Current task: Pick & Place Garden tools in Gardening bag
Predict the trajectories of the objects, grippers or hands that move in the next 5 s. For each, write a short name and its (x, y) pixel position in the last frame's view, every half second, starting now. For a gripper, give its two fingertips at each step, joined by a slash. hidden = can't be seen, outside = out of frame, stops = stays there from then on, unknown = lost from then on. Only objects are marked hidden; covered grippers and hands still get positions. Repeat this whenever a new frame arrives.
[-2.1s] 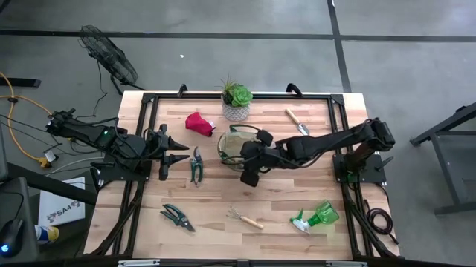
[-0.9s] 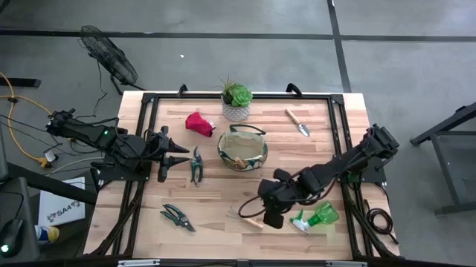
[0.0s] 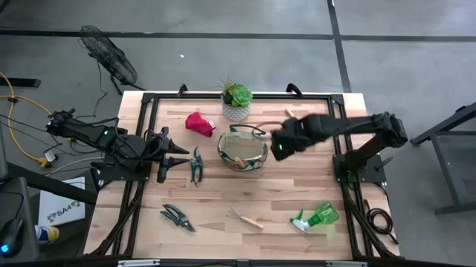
wooden-handled trowel: (298, 122) (298, 122) (298, 122) (298, 123) (298, 123) (298, 124) (292, 122) (282, 125) (270, 135) (254, 146) (252, 152)
robot's left gripper: (190, 153)/(190, 160) (189, 153)/(190, 160) (189, 149)/(190, 155) (189, 144)/(190, 150) (189, 143)/(190, 149) (189, 143)/(190, 149) (189, 144)/(190, 150) (198, 140)/(199, 146) (203, 132)/(205, 139) (213, 131)/(219, 146) (230, 131)/(237, 149)
robot's right gripper: (290, 146)/(296, 143) (290, 121)/(301, 114) (295, 124)/(303, 117) (292, 126)/(299, 119) (293, 125)/(298, 121) (295, 125)/(297, 124) (291, 122)/(293, 121) (280, 125)/(281, 124) (266, 137)/(268, 136) (251, 144)/(253, 142) (249, 148)/(251, 146)

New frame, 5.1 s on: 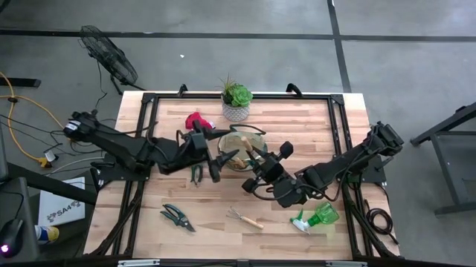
wooden-handled trowel: (251, 154) (249, 154) (249, 154) (249, 153) (246, 153) (233, 163) (219, 174) (215, 173) (219, 165) (221, 163) (223, 163)
robot's left gripper: (232, 131)/(240, 149) (242, 131)/(249, 149) (245, 137)/(249, 147) (246, 140)/(248, 144) (244, 140)/(246, 144) (229, 161)/(229, 165) (227, 172)/(226, 176) (224, 178)/(222, 182) (228, 170)/(226, 173) (228, 171)/(226, 174) (234, 171)/(232, 174)
robot's right gripper: (248, 149)/(250, 147) (246, 152)/(248, 150) (246, 152)/(248, 150) (246, 152)/(249, 149) (242, 159)/(252, 148) (246, 178)/(254, 162) (246, 181)/(253, 164) (245, 186)/(251, 168) (245, 186)/(251, 169) (243, 183)/(250, 166) (242, 180)/(249, 163)

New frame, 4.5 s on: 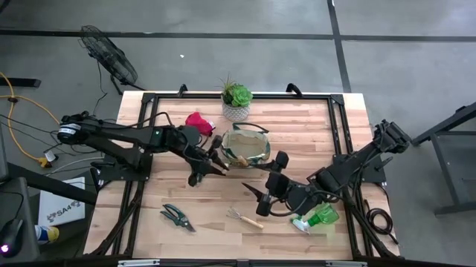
wooden-handled trowel: (221, 163) (223, 163) (225, 162) (227, 162) (226, 162) (226, 163) (226, 163) (226, 162) (227, 157) (228, 148) (230, 150)
robot's left gripper: (228, 171)/(226, 174) (234, 171)/(232, 174) (235, 169)/(233, 172) (236, 165)/(234, 168) (228, 172)/(226, 175) (233, 169)/(230, 172) (234, 168)/(232, 171) (233, 169)/(231, 172) (236, 164)/(234, 167) (235, 152)/(233, 155) (234, 153)/(232, 156)

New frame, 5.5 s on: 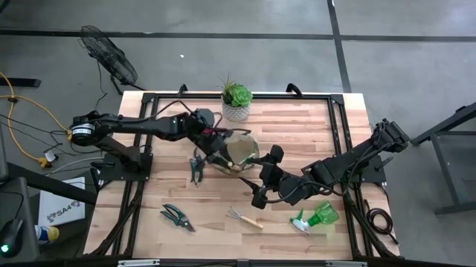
wooden-handled trowel: (229, 164) (233, 158) (234, 154) (233, 151) (232, 149) (231, 150) (231, 149) (227, 144) stops
green-trimmed gardening bag: (235, 152) (238, 142) (239, 138) (239, 135) (239, 133) (239, 133) (239, 133) (238, 130) stops
robot's left gripper: (233, 167)/(231, 169) (240, 159)/(238, 162) (240, 152)/(239, 156) (240, 148)/(239, 155) (236, 145)/(234, 152) (227, 166)/(227, 166) (237, 163)/(237, 163) (233, 145)/(233, 145) (227, 140)/(227, 140) (219, 136)/(219, 136) (225, 142)/(225, 142)

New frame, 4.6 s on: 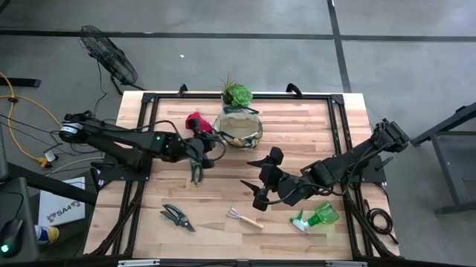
robot's left gripper: (219, 137)/(219, 137) (225, 143)/(225, 143) (224, 139)/(224, 139) (210, 138)/(210, 138) (189, 164)/(189, 164) (167, 188)/(167, 188) (160, 199)/(160, 201) (162, 199)/(160, 208) (161, 205)/(162, 212) (162, 204)/(163, 211) (165, 203)/(165, 209)
robot's right gripper: (241, 180)/(247, 164) (241, 179)/(247, 163) (241, 181)/(246, 165) (240, 183)/(246, 168) (239, 195)/(242, 180) (243, 193)/(246, 178) (244, 194)/(247, 178) (246, 194)/(249, 179) stops

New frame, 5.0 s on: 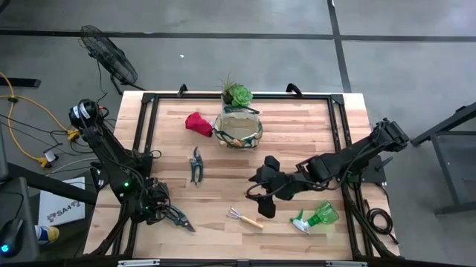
green-handled pruning shears: (178, 217) (178, 217) (179, 219) (183, 212) (186, 204) (190, 199) (195, 194) stops
robot's left gripper: (165, 203)/(165, 209) (164, 206)/(164, 208) (164, 210)/(164, 210) (168, 212)/(168, 212) (173, 205)/(173, 205) (184, 197)/(184, 197) (190, 191)/(190, 191) stops
robot's right gripper: (246, 196)/(249, 181) (245, 192)/(248, 177) (245, 191)/(248, 177) (243, 187)/(246, 173) (239, 185)/(243, 170) (234, 179)/(238, 164) (226, 183)/(230, 169) (207, 194)/(211, 180) (201, 192)/(203, 178) (198, 197)/(199, 183) (198, 192)/(198, 183)

